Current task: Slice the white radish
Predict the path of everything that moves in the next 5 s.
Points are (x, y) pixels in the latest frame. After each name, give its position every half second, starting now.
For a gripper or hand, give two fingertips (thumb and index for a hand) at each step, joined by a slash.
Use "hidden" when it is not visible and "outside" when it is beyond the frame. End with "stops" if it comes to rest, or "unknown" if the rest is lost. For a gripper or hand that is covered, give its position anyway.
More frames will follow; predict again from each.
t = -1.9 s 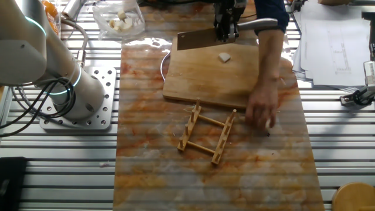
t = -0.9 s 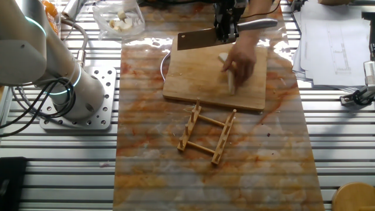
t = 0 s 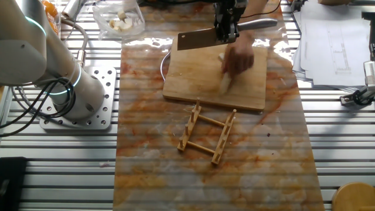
steel cleaver: (220, 35) (220, 35) (220, 35) (220, 34) (220, 34) (221, 36) (222, 40) (227, 45) (228, 50) stops
human hand: (224, 72)/(230, 78) (223, 69)/(232, 76) (214, 76)/(226, 82) (218, 72)/(230, 79) (220, 58)/(233, 61) outside outside outside outside outside outside
gripper: (218, 42)/(218, 42) (217, 42)/(217, 42) (217, 42)/(218, 42) (217, 42)/(218, 42) (218, 42)/(218, 42) (218, 42)/(218, 42) (218, 45)/(218, 46) (224, 51)/(224, 51) (224, 57)/(224, 57) stops

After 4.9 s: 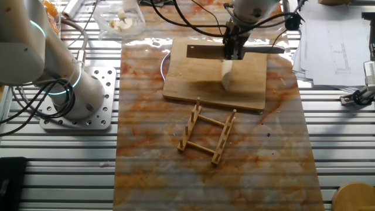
small white radish slice: hidden hidden hidden hidden (207, 65) (207, 65) (207, 65) hidden hidden (199, 45) (198, 45)
human hand: outside outside outside outside outside outside (203, 51)/(197, 57) (216, 48)/(217, 53) (220, 45)/(226, 50) (201, 45)/(209, 47) outside

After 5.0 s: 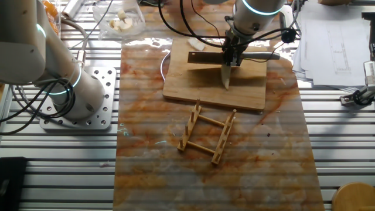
steel cleaver: (229, 57) (228, 57) (228, 56) (227, 56) (224, 56) (218, 56) (217, 56) (222, 55) (226, 54) (223, 56) (218, 56)
long white radish piece: (226, 74) (226, 73) (227, 73) (227, 73) (224, 73) (217, 73) (216, 72) (221, 72) (227, 71) stops
gripper: (224, 63)/(224, 64) (224, 62)/(224, 63) (224, 62)/(224, 62) (223, 62)/(223, 62) (220, 62)/(220, 62) (213, 63)/(213, 63) (211, 62)/(211, 63) (217, 61)/(217, 62) (223, 60)/(223, 60) (221, 62)/(221, 62) (214, 63)/(214, 63)

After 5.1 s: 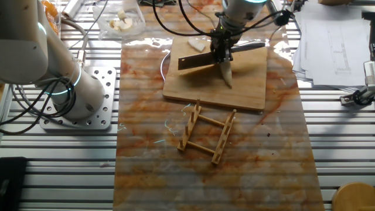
steel cleaver: (217, 56) (219, 54) (227, 54) (229, 55) (220, 60) (212, 60) (215, 58) (224, 58) (227, 59) (229, 60) (224, 64)
gripper: (213, 62)/(213, 63) (215, 60)/(215, 60) (224, 60)/(224, 60) (224, 62)/(224, 62) (215, 67)/(215, 67) (208, 66)/(208, 66) (210, 60)/(210, 60) (221, 64)/(221, 64) (222, 66)/(222, 66) (224, 65)/(224, 65) (220, 68)/(220, 69)

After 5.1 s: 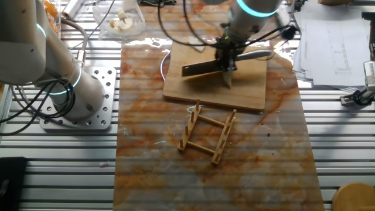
steel cleaver: (223, 64) (221, 62) (220, 60) (223, 58) (230, 59) (232, 62) (227, 64) (214, 64) (209, 63) (220, 61) (230, 63)
human hand: outside outside outside outside outside (193, 33)/(186, 41) outside outside outside outside (184, 32)/(179, 38)
gripper: (217, 69)/(218, 69) (205, 69)/(205, 69) (207, 64)/(207, 64) (222, 64)/(222, 65) (226, 67)/(227, 67) (226, 67)/(226, 68) (222, 69)/(222, 69) (203, 70)/(203, 70) (203, 65)/(203, 66) (216, 66)/(216, 66) (226, 68)/(226, 69)

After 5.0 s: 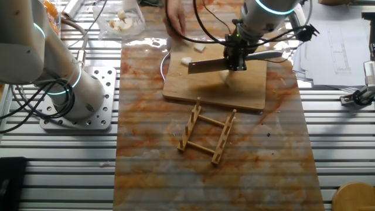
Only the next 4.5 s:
steel cleaver: (230, 63) (225, 65) (220, 67) (214, 67) (214, 65) (224, 64) (230, 66) (226, 67) (217, 68) (209, 68)
gripper: (224, 68)/(224, 68) (226, 69)/(226, 70) (223, 72)/(223, 72) (209, 74)/(209, 74) (205, 69)/(205, 69) (215, 68)/(215, 69) (224, 71)/(225, 71) (225, 73)/(225, 73) (217, 75)/(217, 76) (204, 74)/(204, 74)

